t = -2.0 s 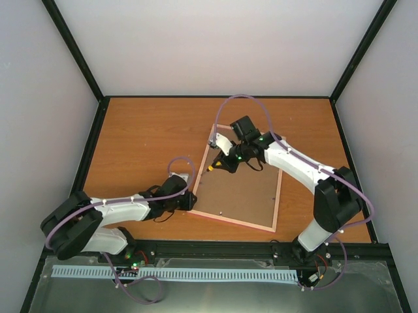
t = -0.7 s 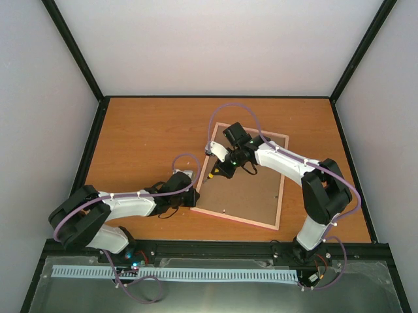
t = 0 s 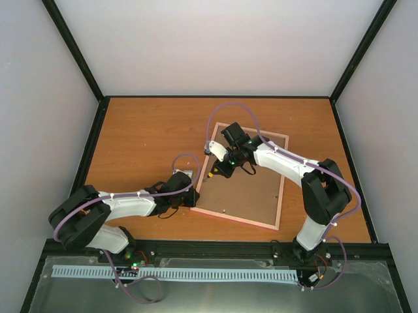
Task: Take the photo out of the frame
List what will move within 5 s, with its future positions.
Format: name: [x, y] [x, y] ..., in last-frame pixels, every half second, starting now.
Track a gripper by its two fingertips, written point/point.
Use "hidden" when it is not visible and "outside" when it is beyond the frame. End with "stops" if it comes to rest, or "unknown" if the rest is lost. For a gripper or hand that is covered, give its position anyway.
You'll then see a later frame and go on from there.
pink wooden picture frame: [244, 173] [244, 173] [240, 175] [235, 177] [229, 179] [222, 181] [222, 181] [222, 181] [224, 181] stops
yellow and black screwdriver: [212, 173] [222, 166] [226, 169] [229, 172] [230, 173] [225, 167] [223, 165] [223, 166] [221, 164] [211, 156] [201, 152]
robot's left gripper: [195, 196]/[199, 196] [195, 195]/[199, 196] [195, 195]/[199, 196] [195, 196]/[199, 196] [183, 214]/[187, 213] [164, 175]/[175, 171] [174, 166]/[182, 163] [179, 172]/[184, 171] [183, 171]/[186, 170] stops
robot's right gripper: [213, 172]/[214, 169] [221, 164]/[222, 162] [220, 164]/[221, 162] [227, 165]/[228, 162] [233, 173]/[234, 170] [227, 165]/[228, 162] [224, 163]/[225, 160] [223, 164]/[224, 162] [222, 164]/[224, 162] [211, 151]/[212, 148] [199, 152]/[201, 150]

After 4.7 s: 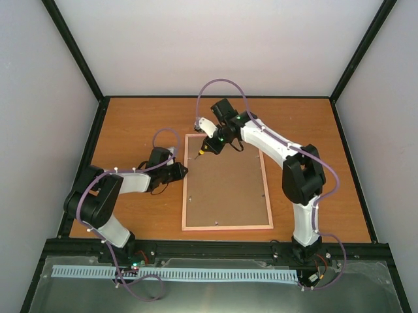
pink wooden picture frame: [225, 181] [225, 181] [225, 181] [225, 181] [228, 181] [229, 181] [229, 181] [229, 181] [227, 177] [223, 166] [223, 166]
yellow and black screwdriver: [203, 151] [199, 153] [198, 151] [198, 149] [202, 149] [214, 145] [241, 166] [246, 168] [248, 168] [254, 165] [265, 160]
robot's left gripper: [185, 171]/[188, 171] [185, 171]/[188, 171] [185, 171]/[188, 171] [185, 171]/[187, 171] [187, 170]/[187, 170] [186, 171]/[187, 171] [190, 181]/[197, 180] [203, 234]/[211, 236] [190, 225]/[201, 223] [168, 175]/[179, 169] [179, 200]/[191, 193]
robot's right gripper: [203, 149]/[204, 147] [199, 152]/[200, 150] [198, 150]/[199, 148] [198, 147]/[200, 145] [202, 147]/[204, 146] [213, 143]/[215, 141] [242, 167]/[244, 165] [249, 168]/[250, 166] [250, 167]/[252, 165] [253, 165]/[255, 163] [266, 157]/[268, 155]

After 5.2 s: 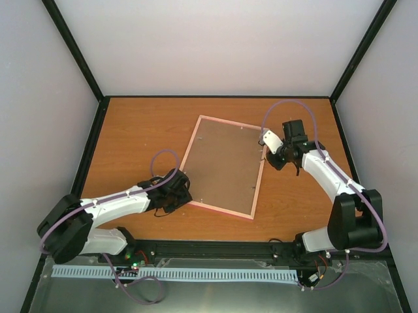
pink wooden picture frame: [223, 166] [225, 165] [225, 163] [229, 164] [233, 165] [237, 164] [241, 166] [245, 171] [243, 180] [240, 187] [240, 187]
yellow and black screwdriver: [270, 158] [271, 160] [269, 153] [272, 162] [272, 170] [270, 176] [262, 183] [246, 187] [222, 164] [210, 166] [207, 169]
robot's left gripper: [179, 203]/[190, 196] [179, 200]/[191, 193] [177, 197]/[188, 190] [171, 190]/[182, 183] [173, 174]/[184, 168] [176, 188]/[187, 182] [188, 173]/[194, 170] [187, 163]/[191, 162] [187, 163]/[190, 162] [185, 167]/[188, 166] [185, 168]/[188, 167]
robot's right gripper: [268, 157]/[270, 155] [270, 160]/[271, 157] [267, 152]/[268, 149] [271, 157]/[272, 154] [269, 176]/[270, 173] [268, 177]/[269, 174] [266, 185]/[267, 182] [248, 184]/[248, 181] [222, 163]/[223, 161] [210, 165]/[211, 163] [204, 171]/[205, 169]

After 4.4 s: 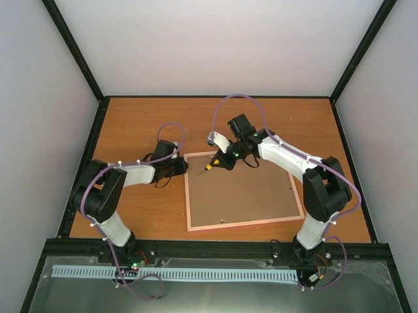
yellow and black screwdriver: [211, 166] [207, 169] [203, 172] [201, 173] [201, 172] [204, 165] [219, 158] [236, 169] [235, 170] [237, 176] [238, 189]
robot's left gripper: [185, 167]/[188, 166] [185, 167]/[188, 167] [185, 168]/[188, 167] [185, 168]/[188, 167] [185, 168]/[188, 167] [185, 168]/[188, 167] [183, 169]/[192, 166] [169, 141]/[190, 139] [166, 156]/[186, 161] [177, 161]/[196, 168] [176, 181]/[187, 180]
robot's right gripper: [211, 165]/[212, 163] [204, 171]/[206, 169] [202, 172]/[204, 170] [200, 172]/[202, 170] [201, 171]/[202, 169] [204, 163]/[206, 161] [219, 157]/[221, 155] [239, 168]/[240, 166] [237, 169]/[238, 166] [238, 175]/[239, 173] [241, 187]/[242, 184]

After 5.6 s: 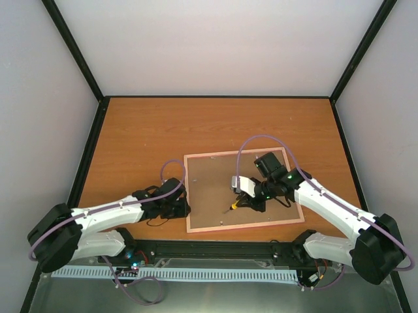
pink wooden picture frame: [240, 188] [240, 183] [241, 181] [239, 183] [242, 181] stops
yellow and black screwdriver: [236, 205] [236, 200] [240, 204] [236, 206] [230, 205] [226, 205] [223, 205] [227, 194] [230, 192] [237, 200] [261, 193]
robot's left gripper: [184, 211]/[190, 210] [183, 205]/[186, 204] [187, 198]/[190, 198] stops
robot's right gripper: [237, 204]/[237, 201] [238, 203]/[239, 200] [241, 203]/[241, 200] [237, 205]/[236, 202] [230, 204]/[230, 201] [225, 203]/[225, 200] [223, 202]/[223, 199] [228, 192]/[228, 189] [230, 192]/[230, 189] [237, 199]/[237, 195] [262, 192]/[262, 188]

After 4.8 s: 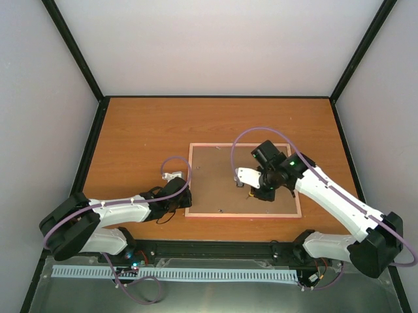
pink wooden picture frame: [242, 179] [239, 177] [235, 174] stops
yellow and black screwdriver: [253, 193] [262, 197] [264, 203] [264, 201] [265, 196] [266, 197] [267, 196] [266, 193] [264, 190] [271, 183] [282, 175]
robot's right gripper: [253, 192]/[253, 189] [270, 197]/[270, 194] [265, 202]/[265, 199] [264, 197]/[265, 194] [264, 193]/[265, 190] [266, 195]/[266, 192] [268, 194]/[269, 190] [268, 192]/[269, 189] [264, 190]/[264, 187] [273, 179]/[274, 176] [285, 173]/[286, 170]

